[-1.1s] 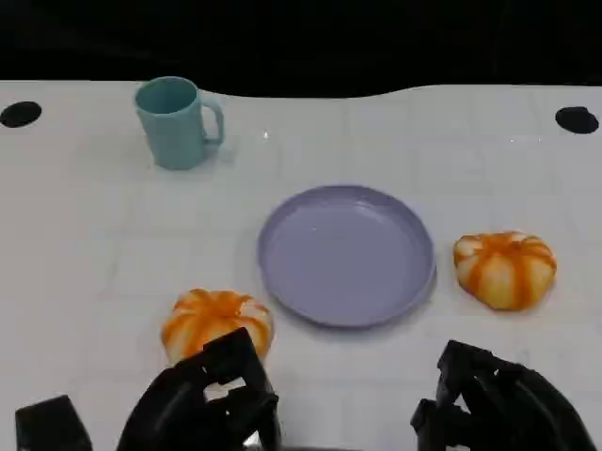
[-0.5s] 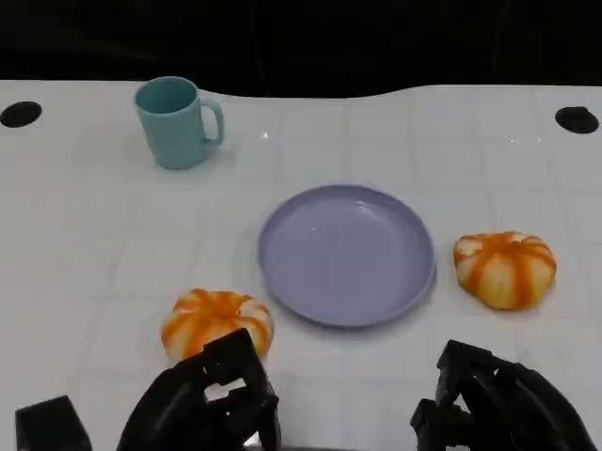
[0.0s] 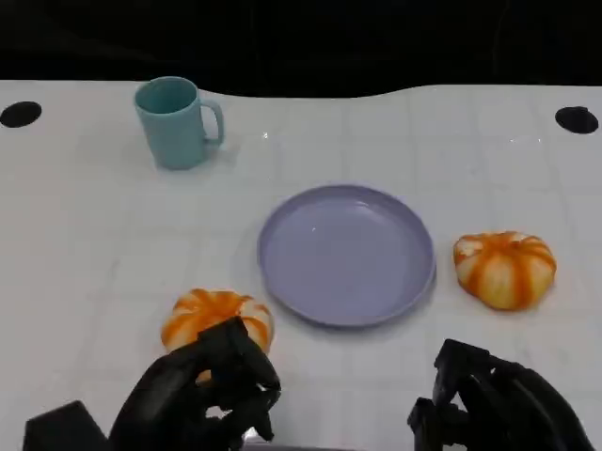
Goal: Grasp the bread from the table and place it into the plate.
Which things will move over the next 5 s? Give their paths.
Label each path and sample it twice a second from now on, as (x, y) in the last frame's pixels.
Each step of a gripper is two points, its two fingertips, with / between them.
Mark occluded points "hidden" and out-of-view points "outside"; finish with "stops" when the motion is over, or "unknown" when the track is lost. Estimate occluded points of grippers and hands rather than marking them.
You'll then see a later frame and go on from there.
orange striped bread roll: (217, 335) (217, 335) (217, 335) (217, 335) (217, 327) (217, 314) (217, 300) (215, 298) (211, 286) (205, 264) (272, 210)
left gripper: (269, 437)/(277, 388) (264, 418)/(279, 338) (253, 402)/(274, 299) (233, 389)/(261, 278) (226, 373)/(254, 271) (227, 356)/(251, 274) (228, 339)/(248, 277) (228, 331)/(243, 281) (228, 319)/(231, 266) (229, 301)/(222, 245) (292, 253)/(291, 190)

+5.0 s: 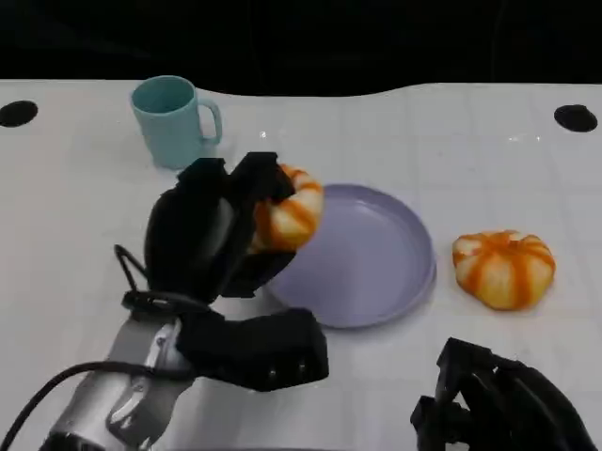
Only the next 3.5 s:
orange striped bread roll: (272, 210) (314, 225) (323, 251) (330, 272) stops
left gripper: (292, 253)/(291, 190) (328, 265)/(334, 203) (326, 277)/(343, 206) (323, 288)/(349, 203) (318, 291)/(341, 189) (318, 311)/(330, 219) (305, 365)/(310, 287) (292, 419)/(289, 355)

